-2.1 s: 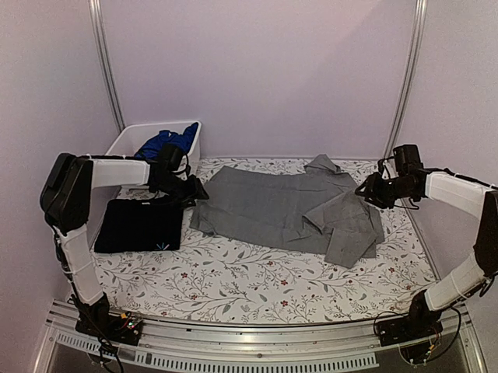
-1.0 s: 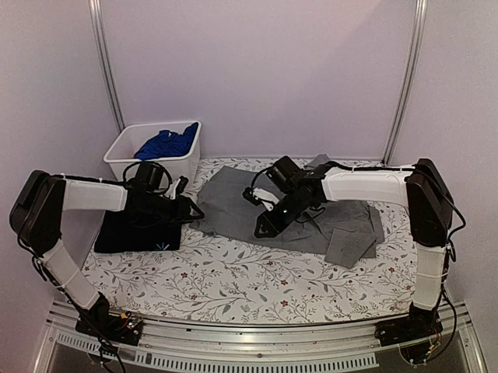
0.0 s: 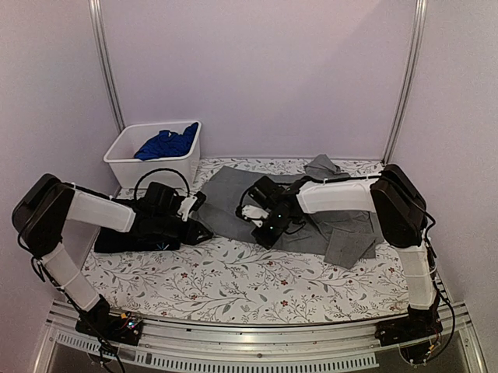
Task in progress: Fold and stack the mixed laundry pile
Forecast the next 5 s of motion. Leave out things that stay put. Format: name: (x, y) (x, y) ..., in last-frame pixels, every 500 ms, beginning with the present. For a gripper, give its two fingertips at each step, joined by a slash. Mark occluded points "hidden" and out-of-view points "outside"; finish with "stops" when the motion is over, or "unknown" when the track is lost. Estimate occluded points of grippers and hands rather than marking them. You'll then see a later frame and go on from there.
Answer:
robot's left gripper: (204, 232)/(212, 236) (210, 215)/(216, 222) (219, 245)/(221, 253) (222, 236)/(225, 245) (224, 239)/(225, 241) (205, 242)/(205, 242) (178, 232)/(178, 232) (201, 226)/(205, 237) (201, 238)/(202, 242) (184, 223)/(185, 224) (175, 199)/(184, 214)
robot's right gripper: (259, 244)/(259, 244) (271, 234)/(271, 233) (276, 236)/(276, 236) (276, 237)/(276, 237) (276, 237)/(276, 237) (280, 237)/(281, 237) (281, 235)/(282, 235) (279, 235)/(280, 235) (279, 235)/(280, 235) (277, 230)/(277, 230) (254, 256)/(259, 251)

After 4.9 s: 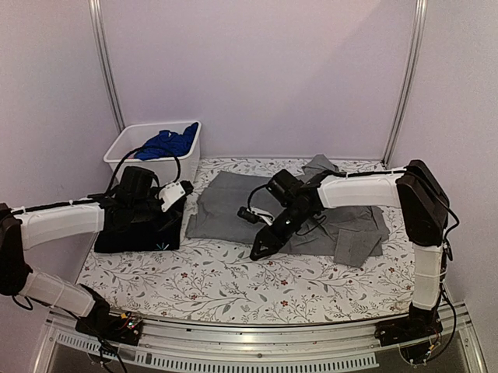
robot's left gripper: (172, 201)/(181, 216) (218, 205)/(225, 212) (197, 229)/(203, 233) (201, 179)/(221, 194) (204, 164)/(225, 181) (204, 163)/(224, 182) (202, 168)/(222, 186) (196, 164)/(219, 179) (184, 154)/(211, 163) (180, 162)/(208, 167) (183, 173)/(209, 174)
robot's right gripper: (253, 257)/(258, 252) (315, 201)/(324, 202) (327, 236)/(337, 238) (337, 217)/(353, 218) (337, 237)/(352, 231) (338, 248)/(353, 241) (342, 243)/(343, 243) (331, 178)/(331, 178) (322, 121)/(323, 121) (303, 156)/(304, 156) (260, 170)/(262, 170)

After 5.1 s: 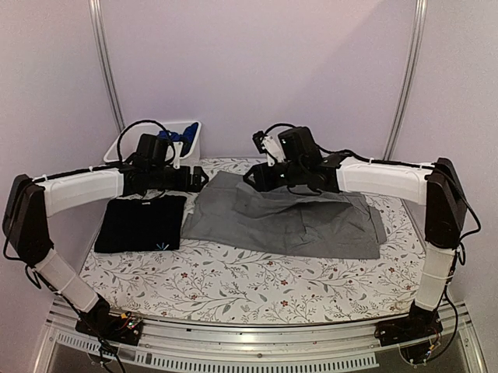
grey long-sleeved shirt: (286, 214) (286, 214) (286, 214) (286, 214) (286, 214) (286, 214) (286, 214) (286, 214) (286, 214) (289, 223) (295, 261)
robot's left gripper: (182, 178)/(208, 179) (200, 194)/(218, 193) (227, 224)/(238, 217) (231, 239)/(240, 233) (241, 227)/(241, 227) (221, 221)/(222, 221) (214, 213)/(215, 213) (195, 209)/(218, 208) (203, 195)/(225, 196) (204, 225)/(228, 233) (203, 249)/(227, 260)
robot's right gripper: (244, 180)/(256, 176) (284, 178)/(296, 175) (318, 212)/(332, 212) (332, 212)/(347, 213) (338, 224)/(355, 226) (345, 224)/(363, 228) (343, 227)/(356, 231) (324, 213)/(335, 215) (309, 216)/(320, 216) (314, 229)/(325, 229) (319, 271)/(330, 272)

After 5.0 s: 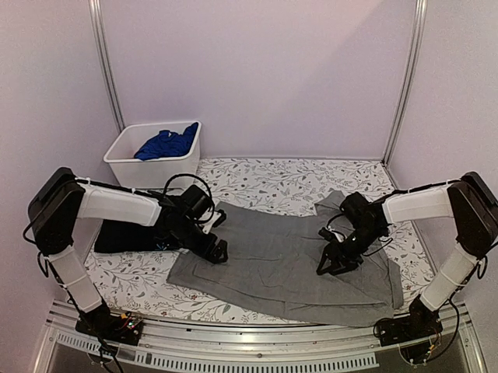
grey long-sleeved shirt: (296, 263) (296, 263) (296, 263) (295, 262) (291, 247) (291, 247) (288, 243) (286, 243) (286, 253) (286, 258) (286, 259)
robot's left gripper: (203, 250)/(227, 261) (201, 204)/(225, 208) (205, 201)/(229, 206) (204, 205)/(223, 209) (203, 198)/(218, 199) (209, 200)/(214, 201) (211, 194)/(211, 194) (202, 189)/(202, 189) (198, 198)/(199, 198) (194, 224)/(200, 233) (195, 194)/(210, 210)
robot's right gripper: (319, 272)/(331, 273) (341, 187)/(357, 191) (328, 192)/(344, 192) (333, 188)/(333, 188) (325, 171)/(325, 171) (325, 176)/(325, 176) (328, 169)/(329, 169) (338, 173)/(338, 173) (347, 199)/(347, 199) (346, 238)/(356, 241) (344, 198)/(358, 204)

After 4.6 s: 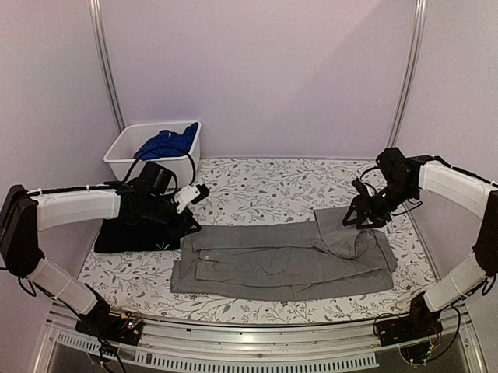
grey long-sleeved shirt: (286, 259) (286, 259) (286, 258) (287, 255) (287, 252) (285, 258) (285, 260) (285, 260) (283, 254) (281, 246) (279, 239)
robot's left gripper: (193, 217)/(201, 229) (194, 190)/(212, 207) (193, 185)/(214, 203) (189, 176)/(211, 193) (190, 167)/(214, 180) (201, 174)/(222, 186) (199, 174)/(221, 183) (196, 198)/(218, 204) (192, 230)/(214, 232) (187, 221)/(211, 222) (185, 187)/(209, 187)
robot's right gripper: (344, 224)/(357, 228) (342, 207)/(356, 212) (338, 205)/(351, 210) (338, 186)/(339, 186) (315, 164)/(315, 164) (308, 216)/(309, 216) (334, 230)/(352, 223) (315, 219)/(329, 218) (312, 232)/(326, 232) (300, 199)/(315, 192) (273, 229)/(289, 213)

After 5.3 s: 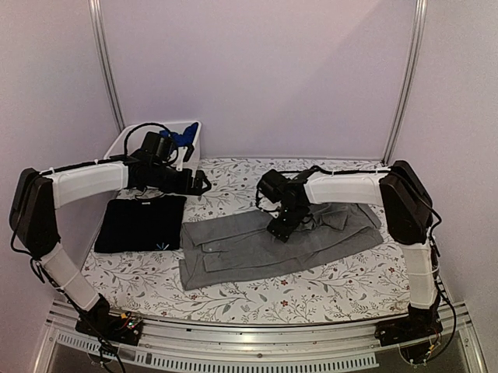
robot's left gripper: (186, 186)/(210, 187) (185, 179)/(209, 181) (207, 163)/(227, 174) (256, 164)/(269, 193) (279, 177)/(279, 177) (295, 162)/(295, 162) (336, 192)/(336, 192) (370, 199)/(370, 199) (374, 232)/(374, 232) (360, 222)/(361, 223) (284, 188)/(285, 188)
robot's right gripper: (280, 236)/(293, 218) (290, 209)/(293, 206) (298, 180)/(299, 179) (288, 178)/(288, 178) (291, 180)/(291, 179) (327, 148)/(336, 148) (324, 195)/(331, 196) (323, 220)/(328, 221) (324, 220)/(330, 221) (311, 241)/(316, 242) (323, 193)/(334, 196)

